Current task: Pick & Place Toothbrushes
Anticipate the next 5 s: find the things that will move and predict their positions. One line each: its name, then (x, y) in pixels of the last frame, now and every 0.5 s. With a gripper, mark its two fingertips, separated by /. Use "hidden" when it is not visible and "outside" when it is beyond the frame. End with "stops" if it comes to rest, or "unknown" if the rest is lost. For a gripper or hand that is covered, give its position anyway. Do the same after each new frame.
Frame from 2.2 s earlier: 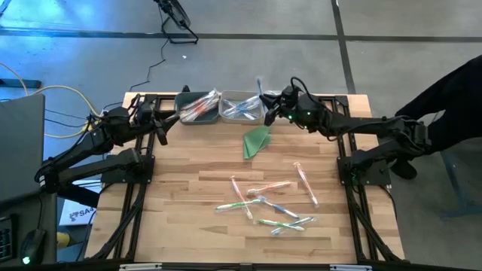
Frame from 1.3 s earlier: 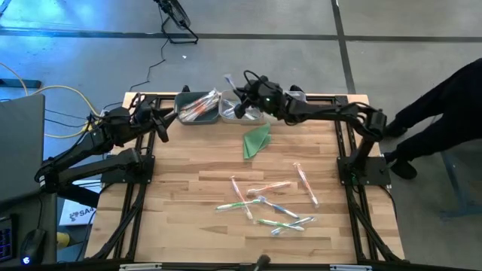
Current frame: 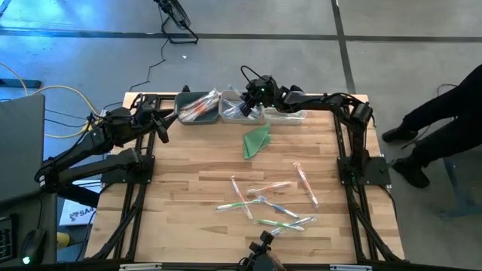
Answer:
blue wrapped toothbrush: (242, 97) (240, 105) stops
robot's right gripper: (241, 97)/(243, 95) (237, 99)/(241, 95) (234, 97)/(237, 93) (234, 97)/(237, 93) (240, 118)/(242, 115) (253, 144)/(256, 141) (274, 161)/(278, 159) (299, 169)/(302, 167) (312, 178)/(312, 178) (318, 173)/(318, 173) (316, 173)/(317, 173)

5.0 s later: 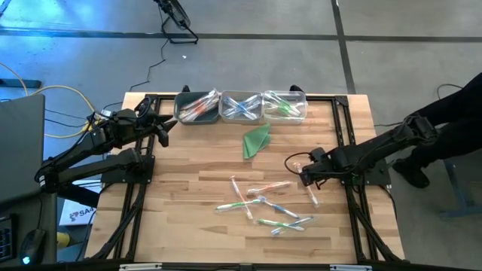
orange wrapped toothbrush: (306, 184) (306, 184) (306, 184) (306, 184) (306, 184) (306, 185) (308, 185) (308, 182) (304, 177) (300, 171) (276, 148)
robot's left gripper: (174, 116)/(178, 121) (174, 116)/(178, 121) (174, 116)/(178, 121) (174, 116)/(178, 121) (174, 116)/(178, 121) (174, 116)/(178, 121) (174, 116)/(178, 121) (174, 116)/(178, 121) (174, 117)/(178, 121) (174, 116)/(178, 119) (182, 111)/(184, 115)
robot's right gripper: (316, 173)/(317, 173) (310, 176)/(316, 173) (307, 176)/(313, 174) (306, 174)/(312, 172) (304, 183)/(309, 181) (304, 186)/(310, 184) (306, 185)/(310, 184) (308, 184)/(310, 183) (306, 185)/(307, 184) (299, 175)/(300, 174) (275, 152)/(277, 151)

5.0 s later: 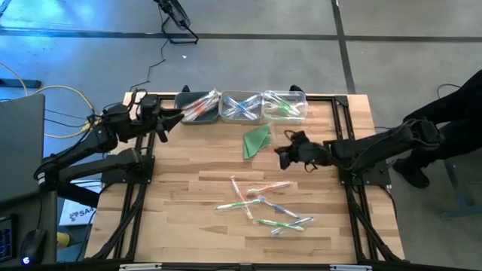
orange wrapped toothbrush: (276, 148) (268, 128) (256, 126) (243, 124) (236, 126) (234, 129) stops
robot's left gripper: (182, 111)/(184, 115) (202, 113)/(203, 117) (211, 109)/(212, 115) (212, 112)/(212, 117) (213, 114)/(212, 120) (224, 118)/(224, 124) (229, 120)/(229, 125) (232, 121)/(232, 127) stops
robot's right gripper: (275, 152)/(277, 151) (268, 130)/(268, 129) (267, 124)/(268, 123) (247, 124)/(248, 122) (231, 128)/(232, 127) (231, 131)/(232, 130) (232, 134)/(232, 133) (232, 135)/(233, 134) (232, 135)/(233, 134) (232, 137)/(233, 135) (230, 143)/(233, 137)

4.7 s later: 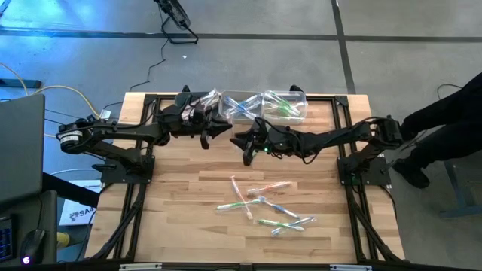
orange wrapped toothbrush: (233, 132) (233, 132) (233, 131) (214, 118) (191, 102) (191, 100) (191, 99) (191, 101) (192, 103) (197, 102) (198, 102)
robot's left gripper: (232, 124)/(232, 125) (232, 124)/(232, 124) (232, 123)/(232, 124) (215, 103)/(216, 103) (196, 90)/(197, 90) (202, 89)/(203, 90) (196, 85)/(197, 85) (198, 91)/(198, 92) (196, 90)/(199, 93) (194, 86)/(200, 91) (199, 87)/(205, 91)
robot's right gripper: (231, 140)/(233, 136) (230, 145)/(233, 137) (239, 140)/(243, 131) (249, 139)/(254, 130) stops

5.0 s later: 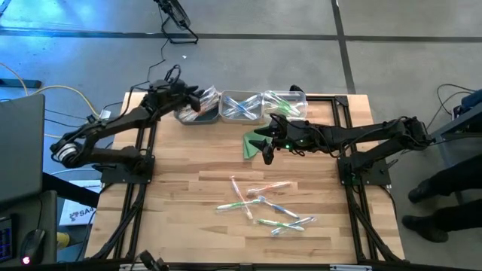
robot's left gripper: (199, 87)/(205, 91) (212, 109)/(215, 115) (212, 131)/(214, 139) (213, 141)/(214, 149) (213, 153)/(212, 159) (211, 164)/(211, 171) (215, 166)/(215, 173) stops
robot's right gripper: (250, 141)/(254, 132) (250, 137)/(256, 128) (249, 138)/(254, 130) (251, 154)/(254, 148) (255, 188)/(255, 182) (267, 184)/(267, 178) (269, 186)/(269, 180) (272, 190)/(272, 184) (272, 190)/(272, 185) (272, 187)/(272, 187) (268, 185)/(268, 184)

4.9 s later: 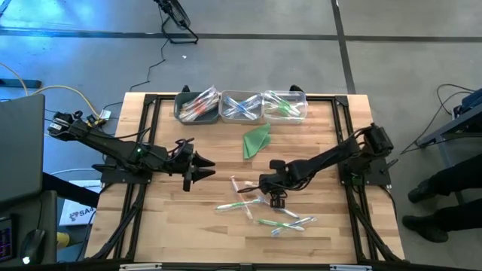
orange wrapped toothbrush: (267, 185) (261, 163) (248, 147) (246, 130) (245, 121) (244, 112) stops
robot's left gripper: (215, 165)/(215, 173) (213, 152)/(215, 160) (211, 134)/(212, 142) (210, 119)/(211, 126) (217, 106)/(218, 113) (225, 102)/(225, 110) (236, 100)/(235, 108) (241, 103)/(240, 111) (242, 104)/(241, 112) (241, 106)/(241, 110) (241, 108)/(241, 108)
robot's right gripper: (270, 188)/(270, 187) (262, 169)/(262, 168) (249, 151)/(250, 151) (247, 133)/(247, 133) (244, 116)/(244, 116) (244, 113)/(244, 113) (244, 114)/(244, 114) (242, 117)/(243, 116) stops

